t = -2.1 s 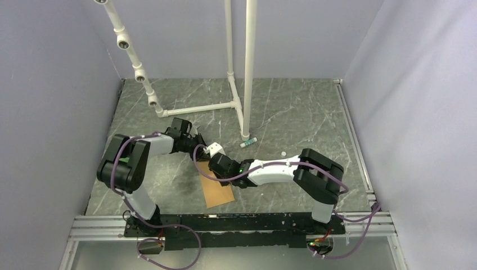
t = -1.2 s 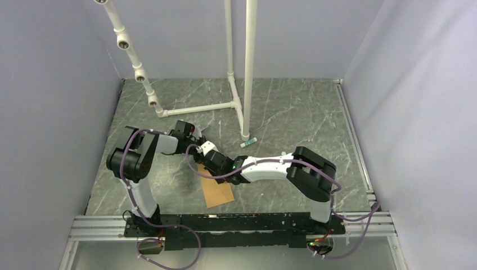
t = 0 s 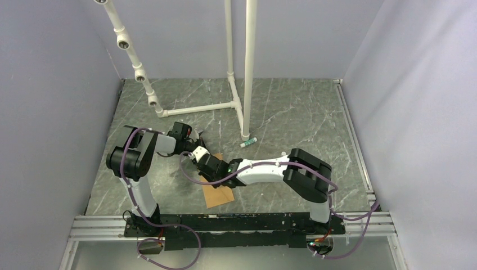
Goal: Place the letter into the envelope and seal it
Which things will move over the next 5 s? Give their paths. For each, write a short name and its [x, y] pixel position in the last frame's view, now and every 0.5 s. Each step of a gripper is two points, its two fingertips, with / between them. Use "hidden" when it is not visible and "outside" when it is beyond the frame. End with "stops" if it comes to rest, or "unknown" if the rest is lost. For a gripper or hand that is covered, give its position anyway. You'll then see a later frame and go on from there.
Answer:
robot's right gripper: [212, 180]/[212, 179] [213, 181]/[214, 180] [210, 168]/[212, 166] [213, 174]/[215, 173] [214, 177]/[215, 176] [215, 179]/[216, 178] [218, 183]/[219, 183] [228, 191]/[229, 190] [218, 164]/[219, 164] [215, 167]/[216, 167] [214, 172]/[215, 171]

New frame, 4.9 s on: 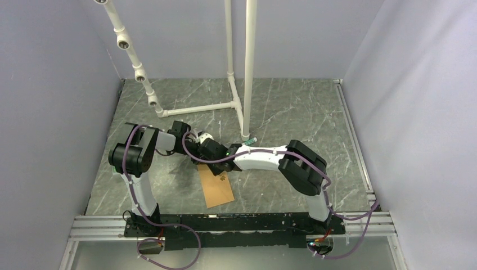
robot's left gripper: [217, 162]/[217, 162] [216, 162]/[216, 162] [216, 162]/[216, 162] [216, 162]/[216, 162] [216, 162]/[216, 162] [216, 161]/[216, 161] [210, 139]/[215, 135] [201, 139]/[208, 136] [197, 142]/[205, 138] stops
robot's right gripper: [214, 170]/[215, 170] [212, 179]/[213, 178] [215, 180]/[216, 179] [219, 182]/[219, 182] [222, 188]/[223, 187] [243, 193]/[244, 192] [255, 149]/[264, 148] [260, 135]/[268, 139] [257, 133]/[263, 138] [253, 139]/[258, 145] [253, 143]/[256, 147]

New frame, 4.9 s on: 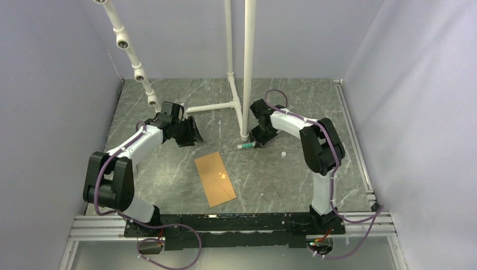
green and white glue stick: [247, 145] [255, 156] [253, 157] [250, 156] [249, 156] [248, 137] [248, 120] [246, 117] [247, 125] [247, 135] [245, 118]
robot's left gripper: [194, 144]/[203, 141] [200, 146]/[215, 141] [236, 155]/[247, 153] [251, 158]/[254, 158] [252, 158]/[253, 158] [253, 137]/[254, 138] [253, 120]/[254, 122] [250, 116]/[252, 118] [250, 122]/[251, 123] [251, 136]/[251, 138] [247, 117]/[249, 119]
robot's right gripper: [253, 143]/[256, 147] [260, 150]/[263, 153] [258, 154]/[261, 156] [253, 146]/[256, 149] [252, 147]/[255, 149] [250, 125]/[252, 124] [245, 99]/[254, 96] [246, 104]/[252, 104] [247, 109]/[248, 108] [245, 125]/[247, 117] [242, 103]/[250, 103]

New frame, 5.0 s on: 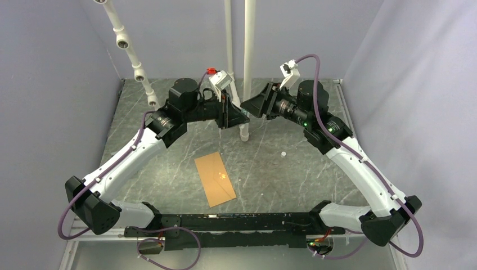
green and white glue stick: [244, 118] [243, 122] [243, 135] [240, 119] [242, 123] [247, 134] [245, 124] [245, 123] [246, 124] [241, 117] [237, 110]
robot's left gripper: [247, 117]/[249, 119] [246, 121]/[247, 123] [248, 136]/[247, 138] [243, 117]/[245, 119] [246, 121]/[248, 123] [252, 134]/[252, 136] [248, 121]/[250, 123] [248, 120]/[249, 122] [251, 131]/[251, 133] [249, 116]/[251, 117] [232, 99]/[234, 99]
robot's right gripper: [242, 103]/[250, 103] [240, 108]/[243, 107] [241, 124]/[241, 119] [234, 102]/[239, 102] [237, 106]/[240, 105] [244, 121]/[243, 115] [244, 103]/[252, 103] [244, 106]/[246, 106] [245, 119]/[245, 117] [251, 102]/[261, 97] [230, 118]/[246, 112]

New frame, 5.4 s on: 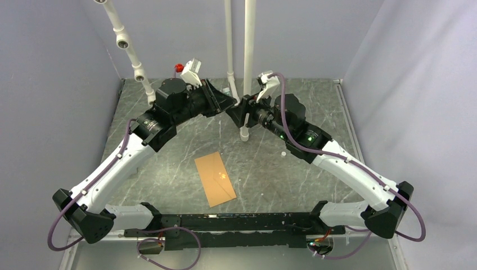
green and white glue stick: [234, 104] hidden [233, 122] [230, 129] [229, 134] [225, 131] [216, 124] [213, 122] [212, 122] [217, 121] [222, 119]
small white cap: [283, 154] [283, 154] [283, 154] [283, 154] [283, 154] [283, 154] [283, 154] [283, 154] [283, 154] [272, 140] [260, 125]
robot's left gripper: [233, 100]/[235, 100] [227, 105]/[233, 103] [227, 120]/[233, 117] [227, 133]/[231, 131] [229, 133]/[230, 132] [222, 129]/[224, 128] [213, 122]/[215, 122] [212, 123]/[214, 123] [211, 123]/[214, 123] [211, 124]/[214, 124] [221, 119]/[222, 119]
robot's right gripper: [227, 109]/[239, 104] [227, 111]/[231, 108] [232, 125]/[234, 121] [234, 137]/[235, 133] [234, 139]/[235, 135] [238, 140]/[247, 123] [278, 121]/[294, 122] [279, 149]/[291, 150] [281, 153]/[290, 154] [283, 152]/[285, 152] [264, 123]/[266, 123]

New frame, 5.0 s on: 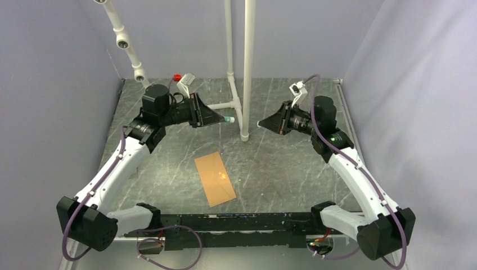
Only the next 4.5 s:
green and white glue stick: [223, 119] [227, 121] [227, 123] [226, 120] [225, 115] [223, 111] [222, 107] [223, 104] [228, 120] [230, 143]
small white cap: [259, 124] [246, 123] [239, 124] [238, 121] [237, 116] [235, 112] [234, 108] [235, 106] [238, 123] [238, 148]
robot's left gripper: [222, 118]/[224, 118] [226, 120]/[227, 120] [227, 124]/[227, 124] [226, 119]/[227, 120] [225, 113]/[225, 114] [225, 111]/[224, 112] [225, 108]/[225, 109] [227, 105]/[227, 107] [229, 118]/[229, 119] [228, 148]/[230, 146]
robot's right gripper: [261, 122]/[262, 121] [245, 122]/[245, 121] [239, 124]/[240, 123] [239, 120]/[240, 119] [238, 114]/[238, 113] [234, 110]/[234, 110] [233, 108]/[233, 108] [233, 105]/[232, 106] [243, 110]/[250, 112] [269, 114]/[281, 120]

